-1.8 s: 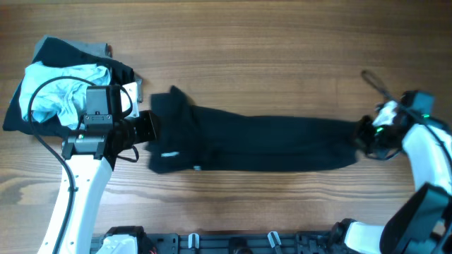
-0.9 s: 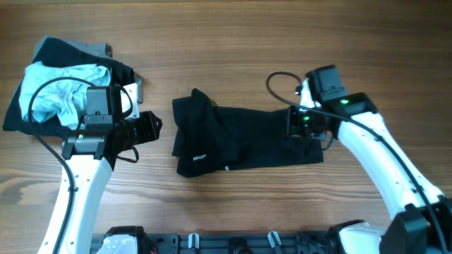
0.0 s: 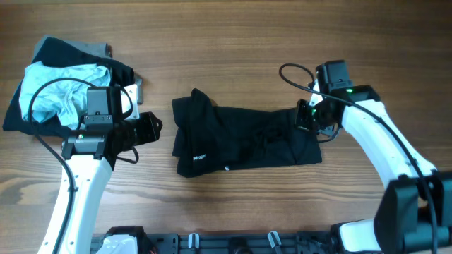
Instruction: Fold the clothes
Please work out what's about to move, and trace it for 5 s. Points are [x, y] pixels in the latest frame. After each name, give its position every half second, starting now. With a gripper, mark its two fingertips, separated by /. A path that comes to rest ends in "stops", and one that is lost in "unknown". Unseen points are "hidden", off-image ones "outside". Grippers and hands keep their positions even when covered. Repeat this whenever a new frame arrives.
black shirt: [240, 136] [240, 136] [240, 136] [240, 136] [236, 138] [229, 138] [233, 139] [237, 138] stops
robot's left gripper: [151, 126]/[160, 124] [151, 127]/[160, 125] [148, 128]/[163, 125] [156, 136]/[180, 131] [190, 148]/[193, 148] [178, 114]/[179, 114] [232, 142]/[234, 143] [222, 133]/[243, 140] [198, 110]/[198, 110] [213, 138]/[218, 138] [211, 138]/[222, 139]
robot's right gripper: [296, 126]/[296, 126] [268, 126]/[270, 127] [255, 162]/[256, 162] [287, 139]/[290, 140] [287, 136]/[290, 138] [287, 136]/[290, 138] [287, 137]/[291, 138] [280, 134]/[292, 138] [254, 128]/[262, 129] [289, 125]/[304, 130] [245, 159]/[254, 157]

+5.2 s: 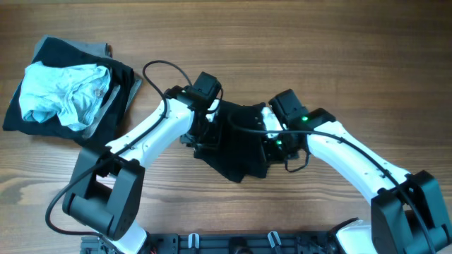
black shirt: [238, 140] [249, 145] [250, 143] [251, 141] [251, 141] [252, 139] [253, 128] [255, 117] [258, 113] [261, 112] [238, 99]
robot's left gripper: [205, 144]/[218, 145] [206, 141]/[225, 142] [225, 133]/[225, 134] [208, 127]/[217, 127] [220, 147]/[220, 147] [201, 97]/[208, 95] [236, 158]/[236, 158] [218, 94]/[226, 91] [217, 133]/[242, 122] [253, 126]/[263, 121] [230, 120]/[231, 119]
robot's right gripper: [260, 159]/[260, 159] [279, 154]/[294, 155] [280, 138]/[280, 138] [279, 137]/[279, 137] [278, 135]/[278, 135] [273, 126]/[277, 126] [301, 110]/[304, 112] [279, 117]/[284, 118] [277, 128]/[277, 128] [277, 128]/[277, 128] [286, 117]/[288, 117]

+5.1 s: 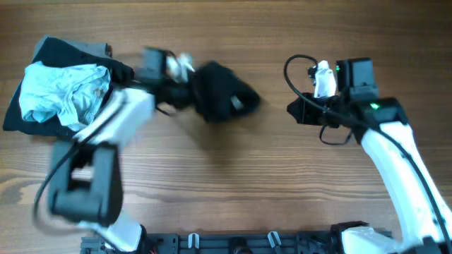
black shirt: [222, 92] [100, 41] [69, 72] [72, 77] [74, 82] [75, 86] stops
robot's left gripper: [215, 96]/[216, 95] [96, 44]/[98, 43] [53, 85]/[58, 78] [30, 99]/[46, 81] [68, 103]/[77, 94] [47, 63]/[90, 60] [55, 96]/[106, 97] stops
robot's right gripper: [289, 109]/[291, 109] [290, 118]/[292, 118] [290, 119]/[292, 120] [290, 118]/[292, 118] [290, 115]/[292, 116] [315, 96]/[344, 90] [320, 129]/[357, 121] [333, 108]/[369, 111] [309, 139]/[345, 128] [301, 139]/[334, 129] [301, 139]/[334, 129]

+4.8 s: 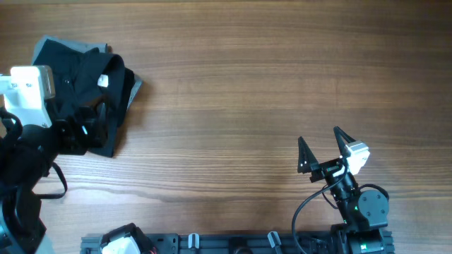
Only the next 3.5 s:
robot's left gripper: [55, 96]/[106, 97] [69, 88]/[125, 101] [103, 121]/[149, 132] [119, 129]/[159, 137] [124, 132]/[162, 140] stops

